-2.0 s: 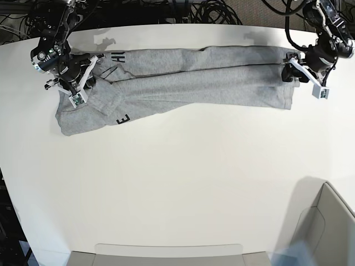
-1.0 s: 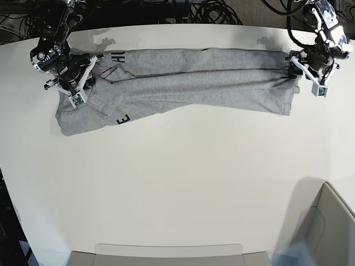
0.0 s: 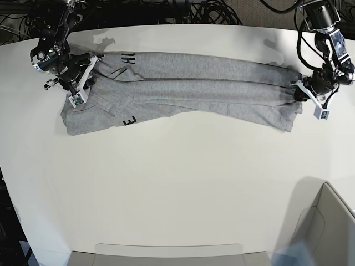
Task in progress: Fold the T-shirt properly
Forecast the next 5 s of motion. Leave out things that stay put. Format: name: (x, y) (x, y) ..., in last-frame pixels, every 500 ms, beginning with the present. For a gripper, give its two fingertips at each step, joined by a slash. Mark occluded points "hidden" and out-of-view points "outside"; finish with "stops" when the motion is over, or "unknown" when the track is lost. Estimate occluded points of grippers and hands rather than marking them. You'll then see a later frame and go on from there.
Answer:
grey printed T-shirt: (172, 91) (182, 91) (191, 91) (200, 91) (199, 91) (195, 92) (189, 92) (186, 92) (183, 92) stops
robot's left gripper: (288, 79)/(286, 79) (282, 76)/(276, 74) (291, 85)/(290, 85) (325, 82)/(324, 82) (333, 91)/(332, 91) (300, 90)/(298, 90) (267, 86)/(266, 86) (243, 84)/(242, 84) (220, 87)/(218, 86) (215, 82)/(213, 82) (219, 86)/(208, 78)
robot's right gripper: (90, 84)/(85, 86) (90, 84)/(84, 86) (90, 84)/(85, 86) (91, 84)/(85, 86) (91, 85)/(86, 87) (93, 85)/(87, 87) (93, 85)/(87, 87) (101, 85)/(96, 87) stops

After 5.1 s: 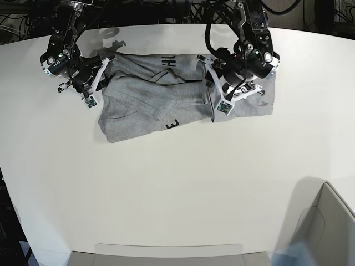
grey printed T-shirt: (182, 93) (182, 93) (181, 93) (181, 93) (181, 93) (181, 92) (168, 96) (144, 103) (129, 108) (157, 110) (170, 108)
robot's left gripper: (220, 86)/(209, 79) (251, 84)/(243, 82) (246, 83)/(239, 81) (247, 82)/(240, 80) (247, 82)/(240, 80) (247, 83)/(240, 80) (241, 82)/(234, 79) (236, 78)/(229, 75) (265, 76)/(258, 74) (282, 70)/(275, 69) (286, 67)/(280, 66)
robot's right gripper: (104, 85)/(98, 87) (100, 94)/(95, 97) (100, 105)/(88, 109) (96, 92)/(88, 92) (107, 94)/(99, 95) (136, 87)/(129, 89) (140, 87)/(138, 88) (92, 110)/(90, 111) (76, 116)/(73, 116) (132, 128)/(130, 129) (166, 110)/(163, 111)

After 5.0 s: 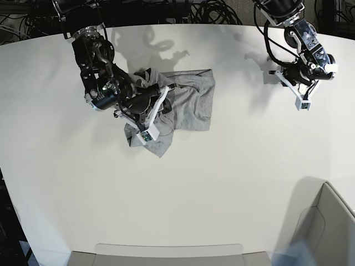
grey printed T-shirt: (170, 108) (172, 108) (175, 105) (176, 103) (176, 103) (179, 103) (182, 105) (183, 105) (183, 105) (188, 106) (199, 111)
robot's left gripper: (286, 67)/(280, 66) (286, 67)/(280, 66) (286, 67)/(279, 66) (286, 67)/(279, 66) (285, 67)/(279, 66) (285, 67)/(279, 66) (285, 67)/(279, 66) (280, 85)/(272, 83) (182, 102)/(178, 99) (191, 77)/(188, 75) (222, 121)/(219, 119)
robot's right gripper: (166, 110)/(163, 111) (187, 102)/(178, 108) (214, 96)/(203, 107) (229, 102)/(217, 115) (146, 117)/(146, 117) (168, 126)/(168, 126) (218, 146)/(218, 146) (178, 152)/(178, 152) (125, 136)/(125, 136) (136, 113)/(135, 113) (179, 84)/(179, 84)

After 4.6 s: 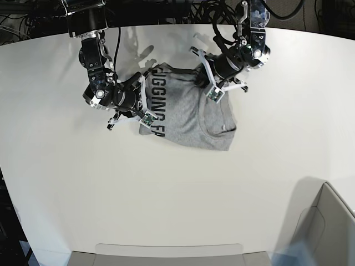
grey printed T-shirt: (189, 106) (202, 113) (212, 118) (226, 125) (236, 130) (236, 130) (263, 140) (278, 141) (285, 140) stops
robot's left gripper: (199, 82)/(197, 80) (224, 126)/(220, 124) (189, 104)/(185, 102) (225, 93)/(222, 91) (222, 122)/(219, 120) (205, 123)/(204, 123) (261, 132)/(260, 132) (278, 133)/(277, 133) (283, 134)/(282, 134) (275, 69)/(274, 68) (292, 26)/(291, 26)
robot's right gripper: (144, 107)/(144, 107) (182, 82)/(182, 82) (140, 121)/(140, 121) (175, 102)/(175, 102) (140, 113)/(140, 113) (117, 97)/(117, 97) (119, 95)/(119, 95) (122, 102)/(122, 102) (133, 116)/(133, 116) (128, 72)/(128, 72) (126, 26)/(126, 26)

